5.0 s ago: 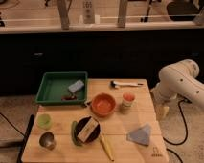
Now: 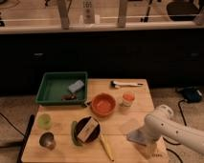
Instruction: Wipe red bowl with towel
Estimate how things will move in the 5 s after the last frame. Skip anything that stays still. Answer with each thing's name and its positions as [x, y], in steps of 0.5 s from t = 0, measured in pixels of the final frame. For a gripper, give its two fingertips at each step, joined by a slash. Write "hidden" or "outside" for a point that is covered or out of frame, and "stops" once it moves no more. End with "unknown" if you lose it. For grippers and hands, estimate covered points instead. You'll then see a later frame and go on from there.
grey-blue towel: [140, 135] [139, 134] [137, 133] [136, 132] [134, 131] [132, 130] [131, 129] [129, 128] [128, 127] [126, 126] [125, 125]
robot's right gripper: [151, 155]/[141, 132] [151, 154]/[141, 133] [151, 153]/[142, 135] [153, 155]/[142, 132] [151, 153]/[143, 135] [150, 147]/[147, 141] [149, 141]/[148, 140] [147, 136]/[146, 135] [140, 131]/[139, 129] [132, 127]/[132, 126] [129, 124]/[128, 123]

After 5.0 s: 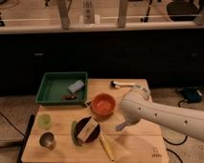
grey-blue towel: [125, 125] [123, 123] [121, 120] [119, 118] [117, 116] [115, 113] [113, 111] [111, 109] [109, 106] [107, 104] [105, 102]
robot's right gripper: [129, 124]/[128, 123] [125, 121]/[124, 119] [122, 117]/[121, 116] [118, 115]/[118, 114] [116, 111]/[116, 110] [113, 109]/[113, 108] [112, 106]/[111, 105] [111, 104]/[110, 103] [112, 102]/[111, 101] [112, 100]/[111, 99] [110, 100]/[109, 99]

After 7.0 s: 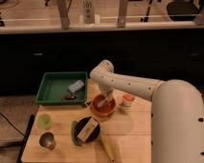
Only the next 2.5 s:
grey-blue towel: [103, 102] [102, 103] [103, 103] [101, 102] [94, 102] [96, 109]
robot's right gripper: [108, 101]/[108, 100] [108, 101]/[107, 100] [109, 101]/[108, 100] [107, 100]/[106, 99] [100, 100]/[99, 99] [101, 107]/[100, 106]

